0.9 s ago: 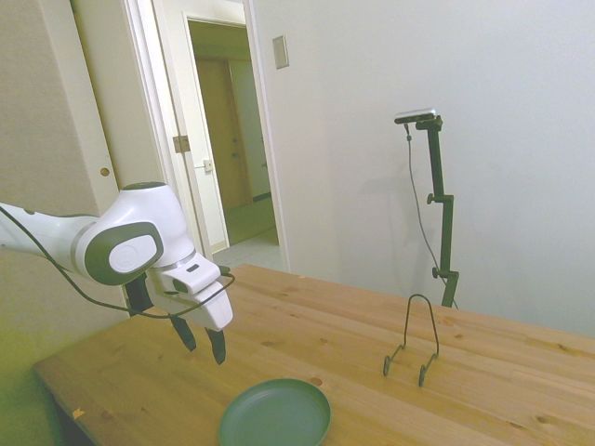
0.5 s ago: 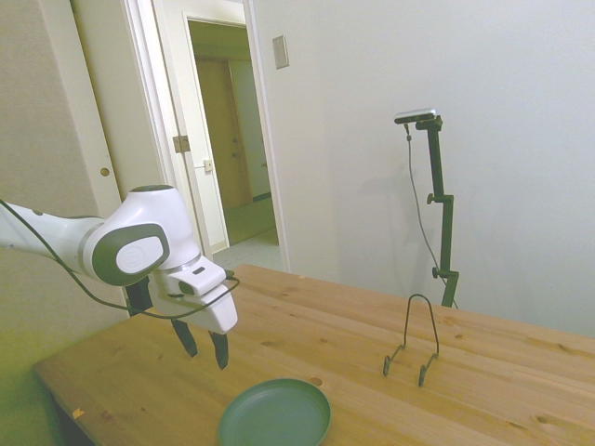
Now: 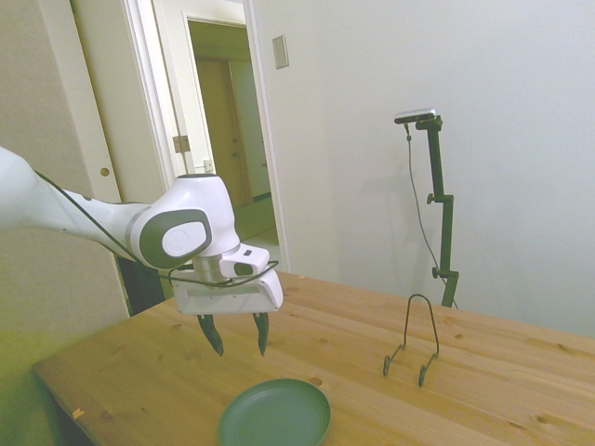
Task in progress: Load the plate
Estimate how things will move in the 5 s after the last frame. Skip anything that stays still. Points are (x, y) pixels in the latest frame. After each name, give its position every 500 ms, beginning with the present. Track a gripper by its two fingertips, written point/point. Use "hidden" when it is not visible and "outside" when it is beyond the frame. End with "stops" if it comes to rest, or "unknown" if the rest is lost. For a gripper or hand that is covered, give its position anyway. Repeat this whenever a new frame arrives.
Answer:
green plate: (274, 420) (274, 420) (274, 420) (274, 420) (274, 420) (274, 420) (274, 420) (274, 420) (272, 422) (273, 415) (299, 374)
gripper: (261, 348)/(224, 348) (269, 362)/(228, 370) (305, 359)/(265, 375) (307, 370)/(272, 388) (314, 365)/(282, 382) (309, 383)/(280, 394) (310, 383)/(281, 392) (305, 385)/(286, 391) (299, 388)/(293, 390) (305, 383)/(305, 383) (318, 336)/(318, 336)

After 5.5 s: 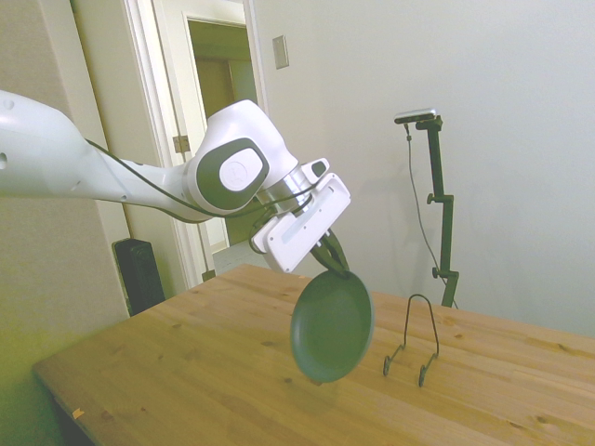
green plate: (332, 325) (389, 287) (414, 283) (428, 288) (428, 293) (428, 297) (422, 300) (420, 306) (422, 311) (415, 318) (413, 320)
gripper: (343, 275)/(343, 275) (389, 232)/(389, 232) (428, 229)/(428, 229) (421, 237)/(421, 237) (418, 245)/(418, 245) (410, 249)/(410, 249) (406, 256)/(406, 256) (403, 262)/(403, 262) (404, 267)/(404, 267) (403, 262)/(404, 268) (391, 244)/(395, 264)

